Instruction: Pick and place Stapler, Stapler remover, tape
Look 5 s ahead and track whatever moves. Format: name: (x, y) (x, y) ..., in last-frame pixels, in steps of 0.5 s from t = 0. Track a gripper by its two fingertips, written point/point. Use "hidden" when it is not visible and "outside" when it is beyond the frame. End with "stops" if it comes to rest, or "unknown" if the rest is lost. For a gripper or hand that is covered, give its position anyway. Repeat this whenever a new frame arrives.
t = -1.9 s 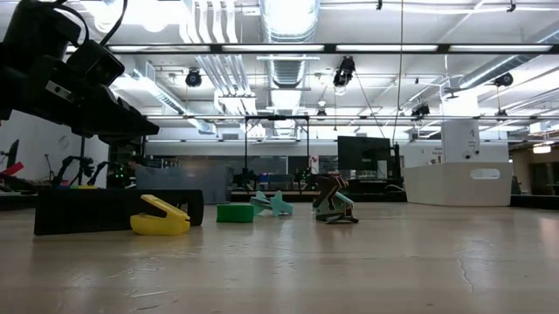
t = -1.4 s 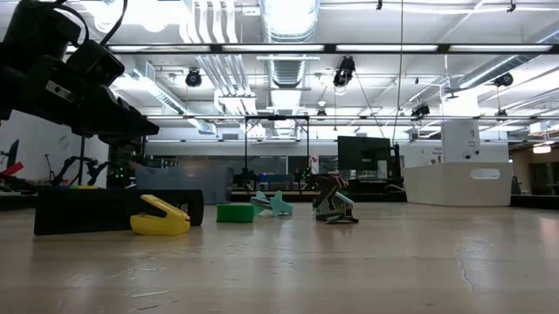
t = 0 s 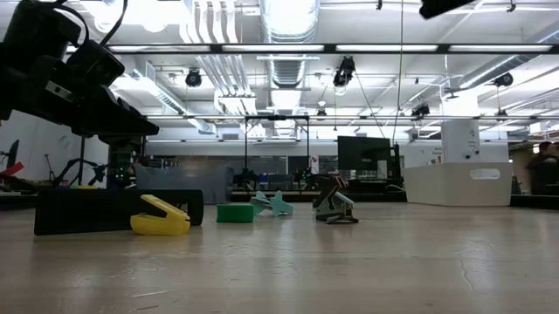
robot's right gripper: (424, 6)/(422, 15) (383, 64)/(385, 66) (361, 106)/(362, 106) (333, 137)/(333, 138) (325, 142)/(325, 142) (335, 144)/(335, 144) (327, 145)/(330, 152) (336, 159)/(341, 167) (336, 181)/(341, 188) (331, 186)/(335, 191) (323, 181)/(325, 186)

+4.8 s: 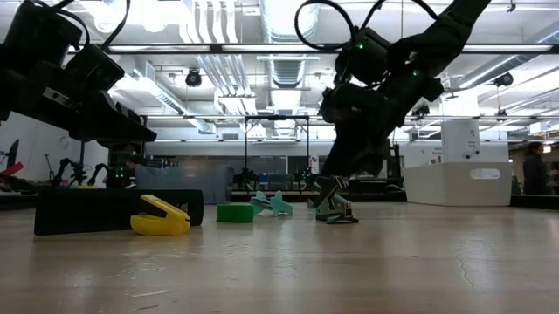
teal staple remover: (328, 203) (319, 200) (316, 200) (313, 199) (313, 198) (312, 197) (312, 192) (338, 168) (370, 140) (409, 129) (429, 133)
robot's right gripper: (323, 177)/(325, 183) (318, 189)/(320, 193) (315, 187)/(316, 189) (312, 183)/(313, 185) (311, 180)/(311, 182) (311, 181)/(311, 181) (311, 181)/(311, 181) (327, 151)/(327, 151) (367, 125)/(367, 125) (408, 115)/(408, 115) (429, 123)/(429, 123)

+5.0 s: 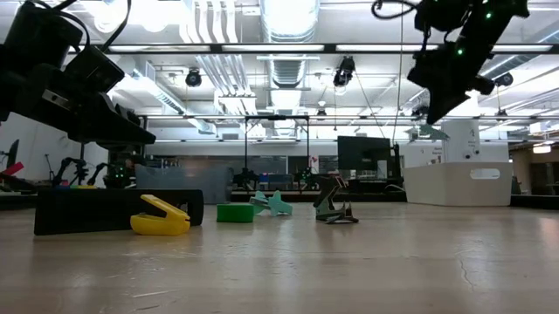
teal staple remover: (429, 133) (443, 155) hidden hidden hidden hidden hidden hidden hidden hidden hidden
robot's right gripper: (429, 123)/(429, 123) (442, 142)/(442, 142) (445, 166)/(445, 166) (446, 178)/(446, 178) (445, 179)/(447, 178) (442, 159)/(450, 158) (423, 131)/(430, 133) (392, 114)/(397, 118) (377, 109)/(381, 118) (378, 144)/(383, 153) (355, 153)/(366, 175)

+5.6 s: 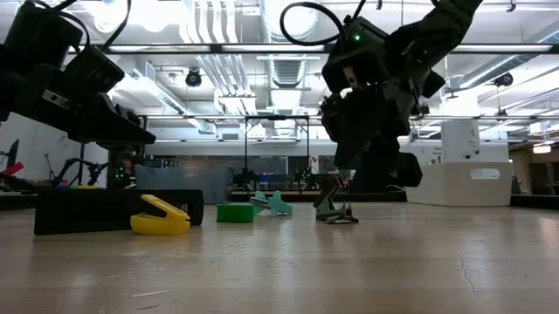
dark brown staple remover: (335, 200) (334, 200) (334, 200) (331, 199) (323, 198) (319, 198) (318, 198) (314, 198) (309, 196) (311, 181) (323, 157)
robot's right gripper: (338, 163)/(351, 187) (333, 166)/(344, 183) (337, 167)/(346, 181) (337, 183)/(343, 193) (336, 180)/(341, 188) (324, 163)/(334, 178) (318, 169)/(328, 185) (319, 176)/(323, 183) (321, 179)/(321, 180) (318, 155)/(318, 155) (329, 132)/(329, 132)

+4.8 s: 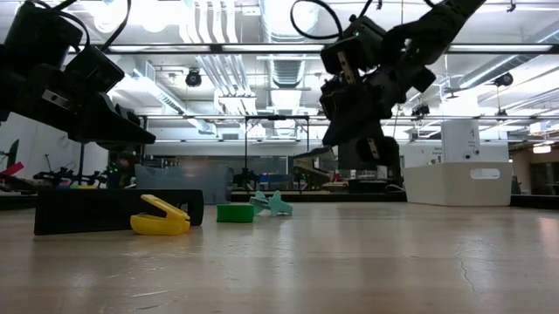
dark brown staple remover: (314, 166) (336, 145) (374, 130) (425, 134) (450, 146) (455, 167) hidden hidden hidden hidden hidden
robot's right gripper: (325, 143)/(325, 143) (346, 126)/(346, 126) (383, 112)/(383, 112) (435, 118)/(435, 118) (453, 134)/(453, 134) (456, 157)/(456, 157) (456, 164)/(456, 164) (455, 164)/(457, 163) (427, 140)/(434, 139) (385, 119)/(388, 120) (351, 84)/(351, 87)

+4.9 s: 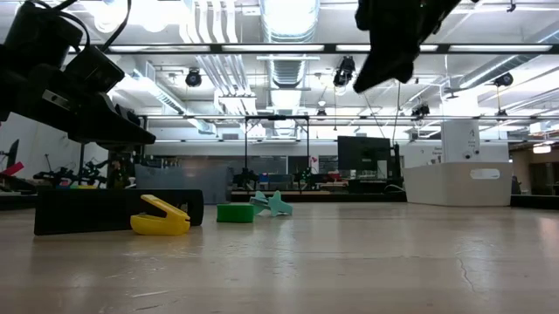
teal staple remover: (271, 204) (271, 204) (271, 204) (271, 204) (271, 204) (273, 204) (282, 197) (301, 155) (340, 107) (387, 93) (413, 111)
robot's right gripper: (357, 92)/(358, 94) (341, 81)/(340, 86) (313, 139)/(309, 139) (281, 168)/(278, 165) (280, 187)/(276, 182) (278, 199)/(276, 195) (279, 198)/(278, 198) (284, 159)/(284, 159) (338, 97)/(338, 97) (385, 81)/(385, 81) (413, 110)/(413, 110)

